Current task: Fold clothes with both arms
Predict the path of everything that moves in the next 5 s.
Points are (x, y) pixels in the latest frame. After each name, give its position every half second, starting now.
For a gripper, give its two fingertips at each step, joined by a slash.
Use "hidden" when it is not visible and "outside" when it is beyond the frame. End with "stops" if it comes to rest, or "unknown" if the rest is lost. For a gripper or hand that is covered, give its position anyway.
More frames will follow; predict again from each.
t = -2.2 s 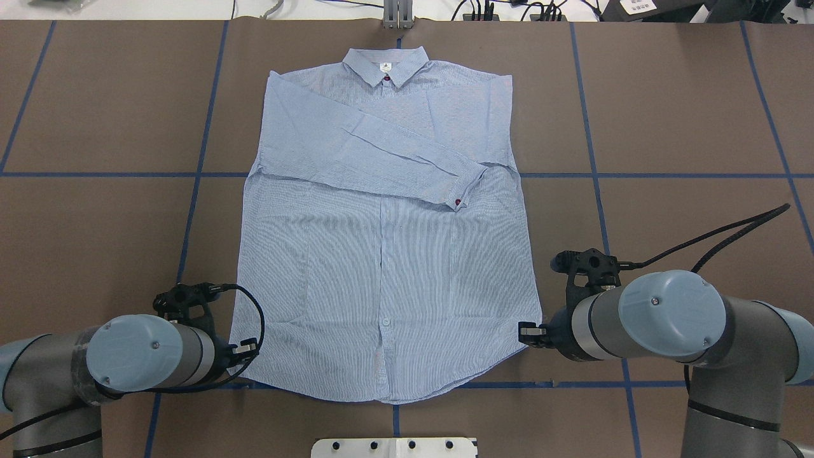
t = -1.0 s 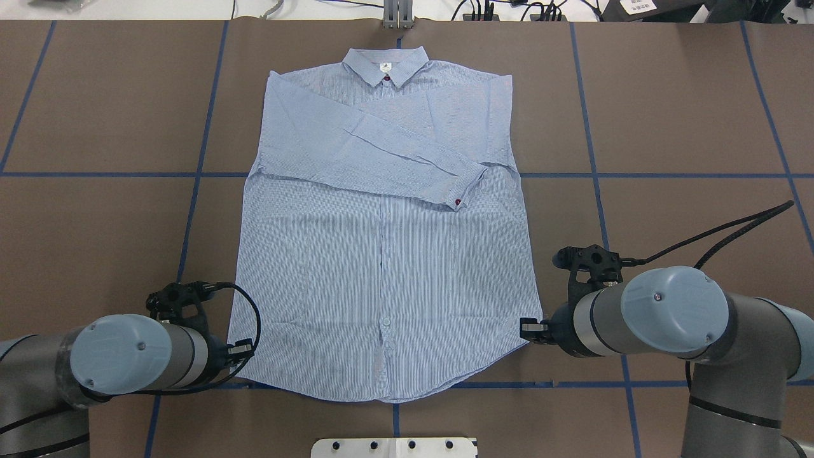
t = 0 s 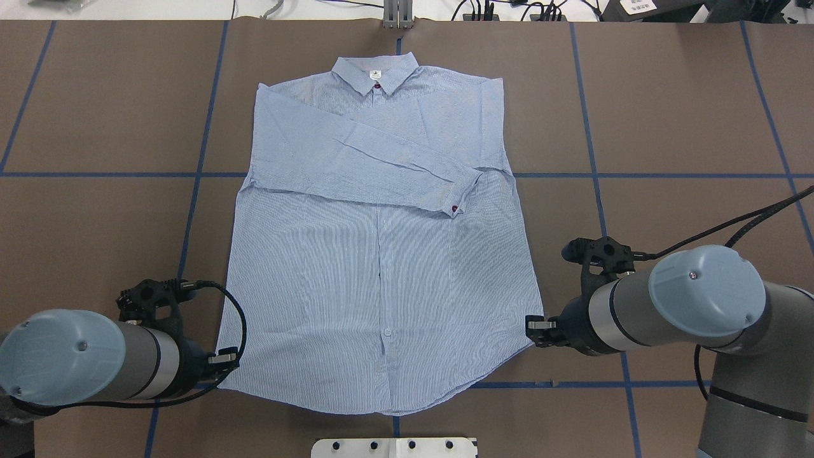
light blue striped shirt: (380, 239) (380, 239) (380, 236) (380, 234) (380, 230) (380, 229) (381, 228) (382, 229) (384, 234) (388, 250) (392, 265)
robot's left gripper: (220, 370)/(221, 369) (217, 368)/(218, 368) (215, 365)/(216, 365) (213, 359)/(214, 359) (211, 353)/(212, 352) (211, 352)/(212, 351) (213, 351)/(214, 351) (220, 357)/(221, 357) (221, 355)/(222, 355) (216, 368)/(218, 368) (213, 383)/(214, 383)
robot's right gripper: (539, 340)/(539, 340) (543, 334)/(544, 334) (550, 330)/(550, 330) (552, 328)/(553, 328) (554, 325)/(554, 325) (556, 321)/(556, 321) (558, 318)/(559, 318) (563, 309)/(563, 309) (567, 305)/(567, 305) (573, 311)/(573, 311) (589, 342)/(589, 342)

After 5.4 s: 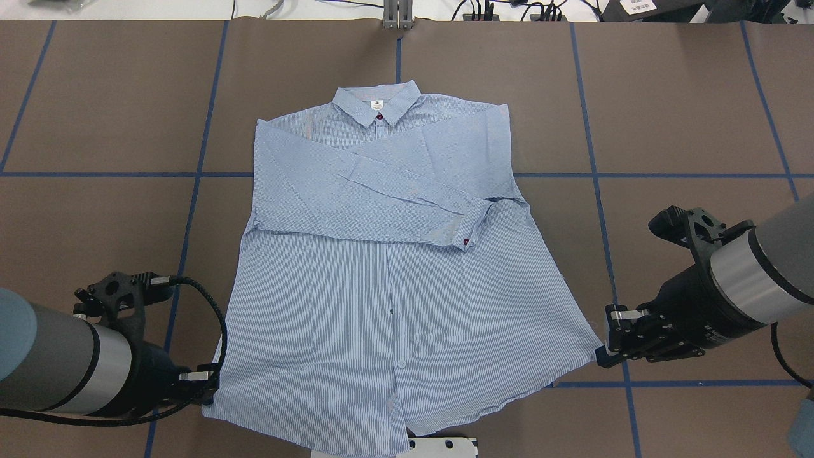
light blue striped shirt: (394, 276) (396, 285) (398, 294) (399, 290) (397, 257) (397, 236) (394, 224) (393, 219) (393, 214) (394, 209) (391, 206)
robot's left gripper: (209, 398)/(210, 398) (204, 431)/(206, 431) (208, 439)/(209, 439) (224, 411)/(225, 411) (218, 343)/(219, 343) (237, 277)/(238, 277) (227, 230)/(228, 230) (235, 200)/(237, 199) (231, 173)/(232, 173) (243, 159)/(244, 159) (241, 151)/(242, 151)
robot's right gripper: (600, 362)/(600, 362) (611, 390)/(612, 390) (629, 375)/(629, 376) (620, 325)/(620, 325) (592, 284)/(592, 284) (573, 232)/(573, 232) (558, 196)/(559, 196) (552, 166)/(553, 166) (542, 148)/(542, 148) (539, 131)/(539, 132) (538, 127)/(538, 128)

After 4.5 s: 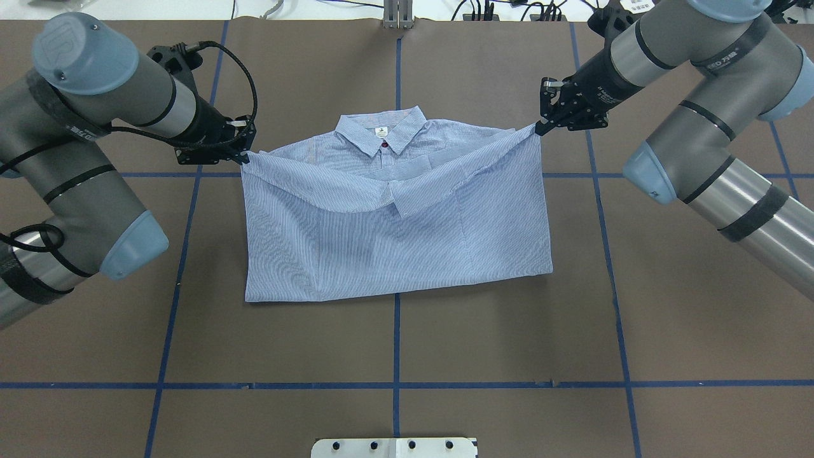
robot's left gripper: (243, 159)/(245, 159) (240, 150)/(241, 150) (237, 148)/(237, 147) (235, 148)/(240, 146) (211, 148)/(249, 132) (200, 146)/(247, 126) (195, 144)/(245, 122) (192, 138)/(243, 115) stops
robot's right gripper: (538, 131)/(538, 131) (537, 127)/(538, 127) (533, 124)/(533, 124) (528, 121)/(528, 121) (517, 112)/(549, 125) (531, 162)/(573, 176) (524, 230)/(566, 238) (517, 236)/(559, 243) (525, 236)/(567, 243) (528, 241)/(563, 247) (538, 247)/(551, 249)

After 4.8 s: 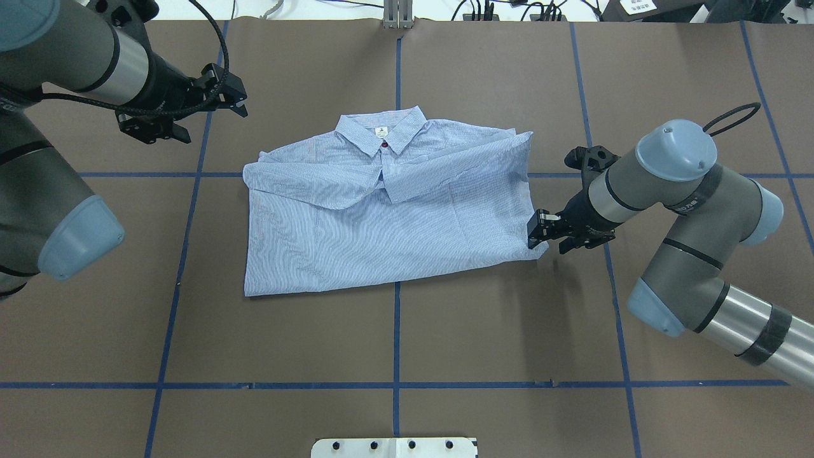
light blue striped shirt: (390, 205) (391, 205) (399, 212) (447, 256) (475, 286) (476, 297) (477, 305) stops
robot's left gripper: (190, 135)/(242, 112) (190, 135)/(242, 111) (186, 133)/(239, 109) (184, 133)/(237, 109) (182, 131)/(235, 107) (213, 170)/(266, 148) (290, 292)/(339, 267) (302, 315)/(346, 289) (297, 320)/(339, 296) (297, 325)/(335, 304) (307, 322)/(331, 309)
robot's right gripper: (534, 245)/(555, 249) (542, 248)/(542, 248) (553, 269)/(554, 269) (595, 340)/(595, 340) (624, 412)/(624, 412) (616, 382)/(639, 381) (619, 298)/(655, 302) (625, 274)/(660, 280) (626, 272)/(661, 279) stops

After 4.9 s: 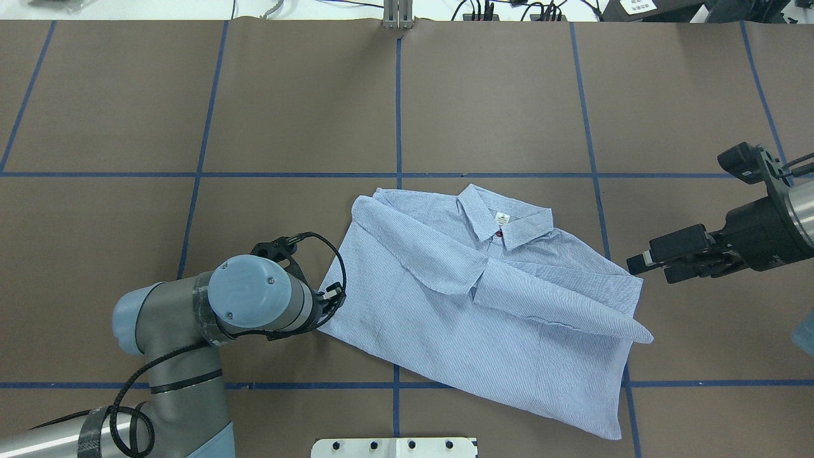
light blue striped shirt: (477, 305) (478, 305) (474, 300) (437, 269) (414, 245) (409, 232) stops
robot's left gripper: (306, 323)/(332, 308) (321, 314)/(322, 314) (297, 253)/(297, 253) (296, 164)/(297, 164) (318, 114)/(318, 114) (322, 101)/(323, 101) (312, 102)/(339, 92) (260, 127)/(303, 114) (207, 148)/(255, 137) (192, 159)/(241, 148) (187, 163)/(236, 152)
robot's right gripper: (629, 268)/(664, 276) (631, 266)/(666, 274) (636, 258)/(671, 267) (637, 253)/(672, 262) (641, 246)/(676, 256) (637, 241)/(672, 251) (612, 224)/(650, 234) (546, 210)/(590, 219) (466, 239)/(519, 238) (405, 247)/(456, 237) (396, 265)/(442, 251)

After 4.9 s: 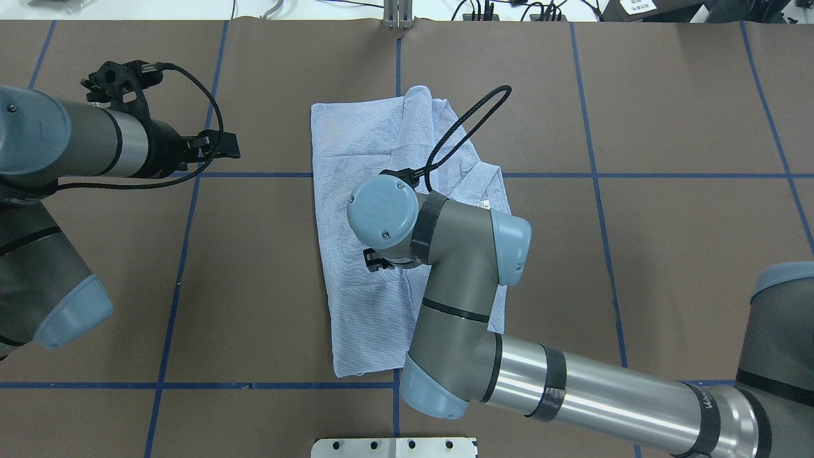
robot's left gripper: (188, 163)/(236, 152) (188, 164)/(236, 153) (189, 165)/(237, 154) (190, 166)/(238, 155) (191, 166)/(239, 154) (195, 165)/(243, 153) (197, 166)/(244, 153) (199, 171)/(247, 159) (202, 173)/(249, 160) (209, 171)/(256, 157) (213, 170)/(260, 156)
robot's right gripper: (396, 263)/(442, 250) (403, 272)/(447, 257) (422, 272)/(465, 256) (488, 264)/(532, 246) (538, 258)/(584, 238) (496, 228)/(541, 207) (460, 212)/(502, 192) (460, 217)/(501, 197) (479, 206)/(518, 184) (523, 186)/(563, 162) (528, 167)/(569, 144)

